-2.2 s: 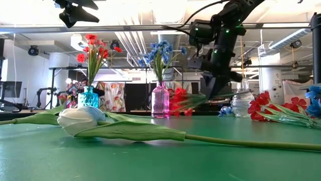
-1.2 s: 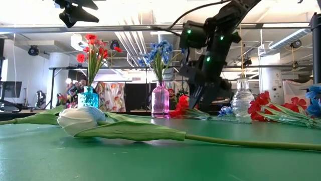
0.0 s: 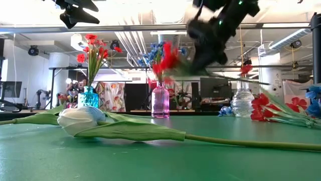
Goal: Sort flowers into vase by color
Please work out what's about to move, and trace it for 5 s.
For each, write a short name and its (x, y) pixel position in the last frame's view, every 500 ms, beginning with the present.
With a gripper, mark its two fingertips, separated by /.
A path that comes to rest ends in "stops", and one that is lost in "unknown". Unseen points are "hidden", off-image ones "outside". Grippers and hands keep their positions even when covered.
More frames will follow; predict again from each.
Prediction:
red flower bunch: (190, 68) (196, 22) (229, 26) (242, 24) (222, 11) (190, 6) (170, 6) (167, 6) (168, 7) (152, 6) (119, 15)
robot's left gripper: (98, 21)/(98, 12) (99, 22)/(99, 13) (100, 23)/(100, 15) (100, 24)/(100, 15) (103, 18)/(102, 8) (135, 1)/outside (159, 12)/(159, 3) (167, 10)/(168, 1) (171, 6)/(171, 4) (157, 4)/(157, 4) (113, 27)/(113, 27)
robot's right gripper: (189, 71)/(190, 71) (193, 29)/(193, 29) (225, 30)/(226, 30) (239, 27)/(239, 27) (218, 14)/(219, 14) (184, 1)/(184, 2) outside outside outside outside outside/(172, 4)

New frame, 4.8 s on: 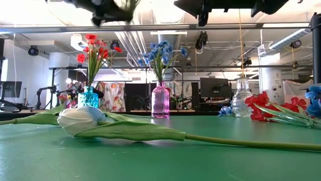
red flower bunch: (131, 7) (102, 27) (89, 29) (87, 35) (85, 41) (82, 46) (80, 51) (78, 52) stops
robot's left gripper: (130, 19)/(130, 19) (100, 38)/(100, 38) (88, 42)/(88, 42) (90, 48)/(90, 48) (90, 53)/(91, 52) (83, 57)/(89, 57) (72, 54)/(81, 51) (63, 35)/(71, 27) (78, 14)/(81, 3) (97, 14)/(97, 3) (100, 7)/outside
robot's right gripper: outside/(173, 3) outside/(172, 6) outside/(171, 6) outside/(171, 5) outside/(171, 5) outside/(171, 5) outside/(171, 6) (172, 16)/(174, 27) (201, 29)/(207, 40) (254, 53)/(263, 57) (272, 59)/(284, 61)

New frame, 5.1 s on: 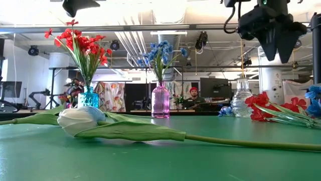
white and blue tulip: (166, 132) (166, 132) (166, 132) (166, 132) (166, 131) (166, 129) (173, 59) (184, 20) (217, 14) (243, 15) (241, 29)
robot's left gripper: (100, 5)/outside (112, 4)/outside (118, 7)/outside outside outside outside outside outside (110, 14)/(105, 6) (113, 18)/(111, 11) (114, 20)/(112, 14)
robot's right gripper: (273, 59)/(286, 62) (262, 52)/(274, 62) (228, 29)/(223, 49) (211, 72)/(202, 86) (175, 137)/(178, 134) (176, 133)/(176, 133) (165, 54)/(165, 54) (179, 15)/(179, 15) (221, 15)/(221, 15) (242, 18)/(242, 18) (238, 30)/(238, 30)

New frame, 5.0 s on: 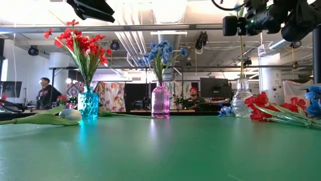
white and blue tulip: (241, 30) (241, 39) (241, 40) (240, 56) (243, 61) (246, 62) (250, 62) stops
robot's left gripper: (114, 20)/(112, 14) (114, 20)/(113, 14) (114, 20)/(113, 14) (114, 20)/(113, 14) (113, 20)/(112, 13) (111, 21)/(111, 13) (104, 28)/(102, 20) (105, 29)/(104, 21) (108, 32)/(106, 27) (111, 30)/(109, 25) (113, 27)/(112, 22)
robot's right gripper: (238, 30)/(238, 30) (237, 39)/(238, 39) (236, 40)/(237, 40) (234, 41)/(241, 40) (235, 42)/(249, 41) (229, 31)/(245, 32) (216, 8)/(230, 12) outside/(203, 7) (200, 7)/(210, 23) (263, 50)/(289, 62) (292, 100)/outside

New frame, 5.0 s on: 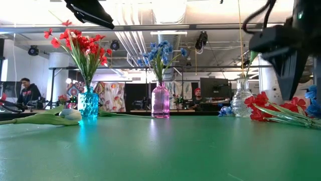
red flower bunch: (284, 114) (284, 114) (261, 110) (205, 29) (178, 4) (159, 3) (158, 3) (147, 3) (120, 8) (101, 18) (101, 25)
robot's left gripper: (113, 27)/(112, 22) (113, 27)/(113, 23) (114, 25)/(113, 19) outside outside outside outside outside (120, 8)/(120, 8) (102, 27)/(102, 27) (102, 34)/(102, 34)
robot's right gripper: (292, 100)/outside (296, 129)/(314, 131) (287, 115)/(288, 115) (207, 31)/(207, 32) outside outside outside outside outside/(161, 6) outside/(162, 8) (158, 1)/(162, 12)

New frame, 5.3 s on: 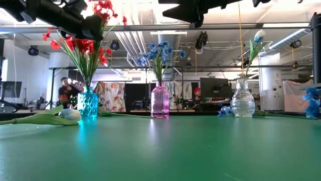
red flower bunch: (101, 29) (98, 36) (95, 43) (93, 49) (94, 49) (97, 46) (101, 44) (102, 49) (101, 51) (101, 53) (101, 54)
robot's left gripper: (101, 38)/(101, 38) (100, 43)/(100, 43) (99, 51)/(99, 51) (96, 59)/(96, 59) (96, 59)/(97, 59) (101, 51)/(107, 50) (102, 44)/(109, 42) (99, 46)/(111, 42) (95, 48)/(106, 40) (92, 48)/(102, 41) (97, 45)/(107, 38)

